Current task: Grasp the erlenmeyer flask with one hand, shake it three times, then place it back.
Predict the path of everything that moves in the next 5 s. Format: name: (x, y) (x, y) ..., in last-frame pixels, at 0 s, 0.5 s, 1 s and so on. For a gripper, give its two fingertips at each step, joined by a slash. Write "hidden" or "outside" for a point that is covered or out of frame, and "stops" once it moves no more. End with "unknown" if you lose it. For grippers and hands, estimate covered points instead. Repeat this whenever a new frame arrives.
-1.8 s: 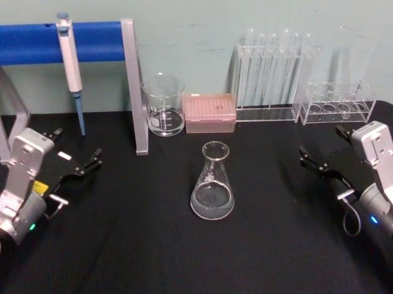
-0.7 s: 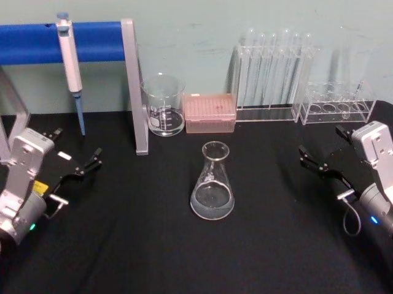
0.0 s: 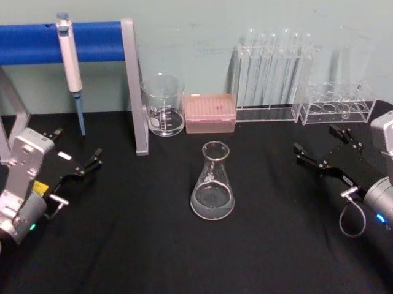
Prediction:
glass erlenmeyer flask: (213, 184) (213, 184) (213, 184) (213, 184) (213, 184) (213, 184) (213, 184) (213, 184) (213, 184) (213, 184) (216, 173)
robot's right gripper: (299, 148)/(333, 130) (286, 156)/(317, 138) (260, 178)/(288, 157) (235, 187)/(261, 164) (214, 181)/(239, 156) (201, 173)/(226, 148) (195, 171)/(220, 145) (194, 171)/(219, 145) (197, 167)/(216, 147) (201, 163)/(212, 151) (206, 151)/(218, 140)

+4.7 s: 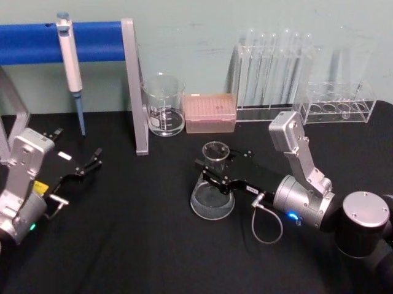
glass erlenmeyer flask: (213, 184) (218, 165) (223, 146) (224, 145) (224, 145) (224, 147) (223, 150) (212, 161) (193, 184) (186, 194) (181, 203)
robot's right gripper: (201, 162)/(213, 151) (208, 142)/(220, 131) (212, 120)/(225, 108) (214, 117)/(227, 106) (214, 119)/(227, 108) (214, 121)/(227, 109) (213, 122)/(226, 110) (201, 134)/(213, 121) (178, 160)/(188, 144) (165, 181)/(174, 163) (161, 190)/(169, 170)

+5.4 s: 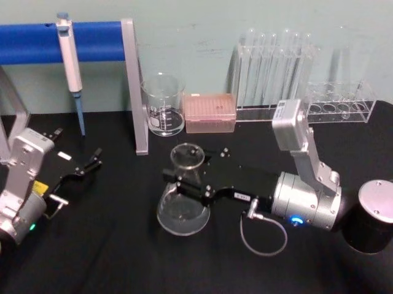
glass erlenmeyer flask: (184, 194) (204, 164) (230, 142) (251, 135) (255, 134) (248, 136) (234, 142) (213, 156) (199, 167) (193, 175) (188, 183)
robot's right gripper: (169, 171)/(179, 154) (191, 139)/(203, 124) (219, 116)/(232, 105) (245, 107)/(260, 98) (254, 106)/(269, 97) (246, 108)/(260, 98) (221, 116)/(234, 105) (197, 129)/(210, 116) (180, 148)/(191, 134) (170, 163)/(180, 147) (169, 166)/(179, 149)

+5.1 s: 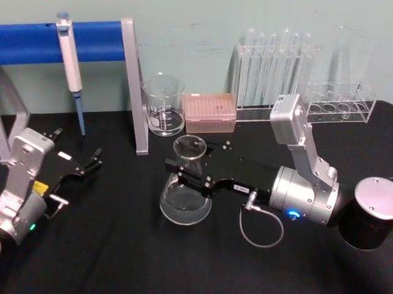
glass erlenmeyer flask: (187, 185) (206, 159) (230, 141) (251, 133) (257, 132) (254, 132) (243, 137) (229, 146) (219, 155) (211, 164) (207, 171)
robot's right gripper: (172, 162)/(182, 146) (194, 133)/(206, 120) (220, 115)/(233, 103) (242, 107)/(256, 97) (248, 105)/(263, 96) (245, 105)/(259, 96) (233, 111)/(247, 101) (219, 119)/(232, 108) (201, 134)/(213, 121) (195, 140)/(207, 127) (195, 147)/(207, 135)

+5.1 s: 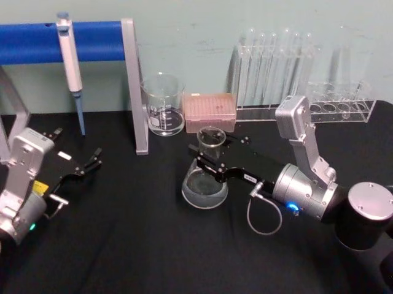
glass erlenmeyer flask: (207, 172) (206, 178) (206, 182) (206, 184) stops
robot's right gripper: (195, 148)/(206, 136) (193, 155)/(204, 144) (193, 160)/(205, 148) (193, 162)/(205, 151) (193, 163)/(204, 152) (190, 166)/(207, 148) (187, 171)/(211, 145) (194, 175)/(218, 148) (216, 185)/(239, 158) (243, 175)/(268, 150) (264, 144)/(295, 127)

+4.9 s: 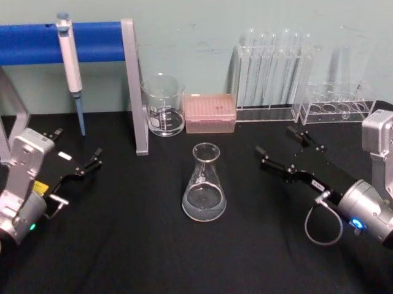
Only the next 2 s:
robot's right gripper: (260, 151)/(291, 131) (266, 134)/(300, 121) (258, 148)/(290, 135) (257, 152)/(289, 140) (257, 152)/(289, 139)

